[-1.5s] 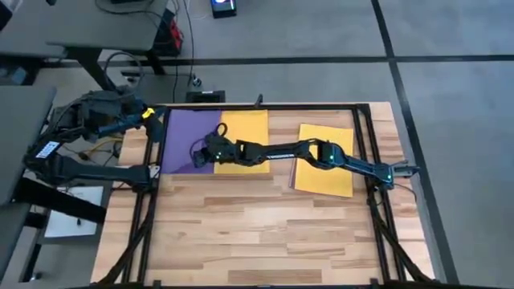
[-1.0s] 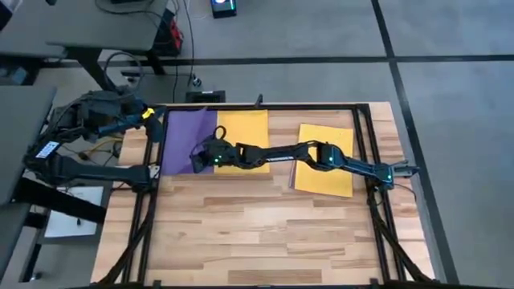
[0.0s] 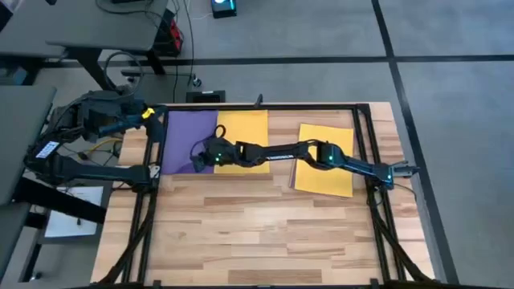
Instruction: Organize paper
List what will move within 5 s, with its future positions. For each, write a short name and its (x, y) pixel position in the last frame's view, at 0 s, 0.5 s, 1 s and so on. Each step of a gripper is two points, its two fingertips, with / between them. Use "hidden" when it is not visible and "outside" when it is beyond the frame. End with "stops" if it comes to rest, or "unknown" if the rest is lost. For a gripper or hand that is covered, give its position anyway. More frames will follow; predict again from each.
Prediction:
yellow paper sheet: (324, 160) (324, 160) (324, 160) (324, 160) (323, 162) (318, 169) (314, 174) stops
left gripper: (166, 108)/(165, 111) (167, 108)/(166, 111) (168, 108)/(167, 112) (211, 130)/(209, 136) (241, 149)/(239, 156) (252, 163)/(250, 170) (264, 174)/(262, 182) (280, 176)/(277, 185) (291, 187)/(288, 195) (295, 189)/(292, 196) (293, 190)/(292, 193)
right gripper: (191, 157)/(193, 161) (197, 148)/(199, 151) (203, 139)/(206, 142) (269, 137)/(272, 140) (305, 149)/(307, 151) (293, 180)/(295, 183) (289, 205)/(292, 207) (316, 200)/(319, 201) (329, 197)/(332, 194) stops

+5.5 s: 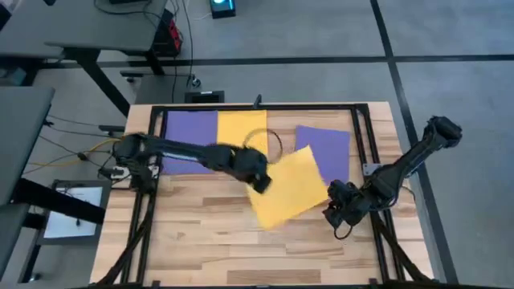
yellow paper sheet: (287, 187) (266, 174) (252, 163) (250, 164) (245, 157) (242, 148) (243, 150) (244, 149) stops
left gripper: (267, 174)/(265, 177) (235, 155)/(235, 158) (228, 145)/(228, 148) (229, 148)/(229, 150) (229, 159)/(229, 161) (222, 151)/(222, 153) (223, 154)/(224, 157) (225, 156)/(226, 159) (230, 156)/(232, 159) (230, 158)/(232, 161) (224, 158)/(226, 163)
right gripper: (330, 192)/(333, 189) (304, 184)/(305, 187) (289, 189)/(292, 193) (273, 184)/(277, 188) (270, 147)/(274, 153) (274, 145)/(278, 153) (269, 148)/(273, 154) (267, 134)/(270, 137) (274, 127)/(276, 130) (275, 132)/(277, 134) (272, 133)/(275, 136)

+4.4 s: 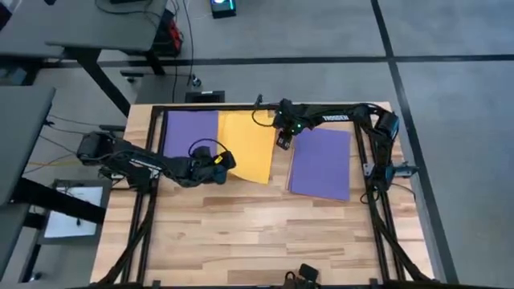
left gripper: (231, 158)/(233, 161) (225, 158)/(228, 163) (219, 157)/(222, 165) (214, 156)/(216, 164) (211, 155)/(211, 162) (211, 155)/(211, 162) (211, 156)/(211, 163) stops
right gripper: (275, 132)/(278, 134) (273, 133)/(276, 136) (270, 134)/(273, 138) (257, 159)/(261, 161) (243, 180)/(246, 181) (244, 171)/(247, 172) (258, 158)/(261, 160) (272, 145)/(275, 148) (277, 141)/(280, 144) (280, 139)/(283, 142) (276, 142)/(280, 144)

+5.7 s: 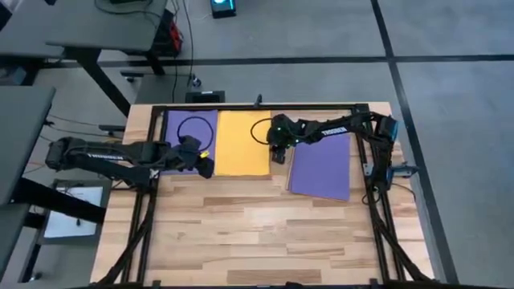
left gripper: (212, 160)/(210, 165) (212, 160)/(210, 165) (212, 160)/(210, 165) (212, 160)/(210, 165) (212, 162)/(210, 167) (213, 165)/(211, 170) (216, 170)/(215, 174) (218, 175)/(218, 179) (219, 174)/(218, 178) (217, 163)/(216, 167) (225, 149)/(224, 152)
right gripper: (270, 148)/(273, 150) (273, 144)/(276, 147) (275, 144)/(278, 146) (271, 141)/(275, 143) (277, 142)/(280, 144) (280, 150)/(283, 152) (276, 162)/(280, 164) (273, 173)/(276, 176) (272, 172)/(275, 174) (274, 157)/(277, 159) (298, 132)/(301, 135)

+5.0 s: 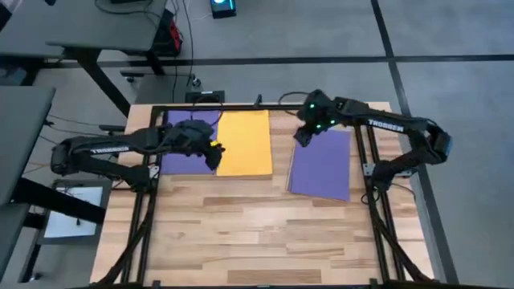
purple paper sheet: (321, 163) (321, 163) (321, 163) (314, 168) (310, 171) stops
left gripper: (225, 149)/(224, 152) (231, 149)/(230, 153) (236, 154)/(234, 158) (247, 171)/(245, 176) (258, 182)/(256, 189) (270, 185)/(269, 194) (279, 186)/(277, 196) (281, 184)/(277, 193) (283, 184)/(279, 193) (285, 185)/(283, 192) (281, 182)/(280, 187)
right gripper: (298, 132)/(301, 135) (302, 155)/(305, 157) (289, 189)/(292, 192) (299, 190)/(302, 192) (309, 192)/(312, 194) (318, 194)/(320, 194) (324, 192)/(327, 190) stops

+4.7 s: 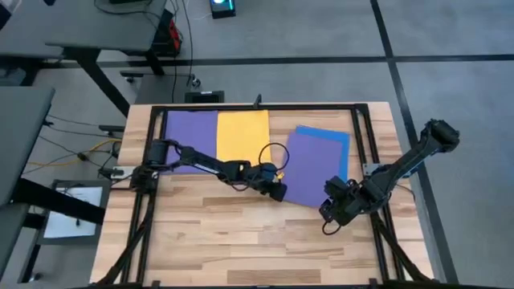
purple paper sheet: (311, 171) (305, 172) (291, 174) (247, 175) (240, 178) (239, 178) (232, 164) (228, 166) (221, 174) (220, 171) (220, 168)
left gripper: (287, 185)/(285, 190) (278, 180)/(276, 184) (262, 169)/(261, 172) (222, 156)/(221, 160) (216, 163)/(216, 166) (216, 177)/(215, 181) (208, 169)/(208, 172) (204, 175)/(204, 178) (201, 189)/(201, 193) (198, 186)/(198, 189) (197, 181)/(197, 185)
right gripper: (325, 190)/(328, 188) (325, 190)/(328, 188) (325, 190)/(328, 188) (309, 201)/(312, 203) (284, 202)/(287, 206) (263, 189)/(266, 195) (263, 174)/(267, 181) (260, 183)/(264, 189) (242, 170)/(246, 176) (244, 170)/(248, 176) (248, 173)/(252, 179)

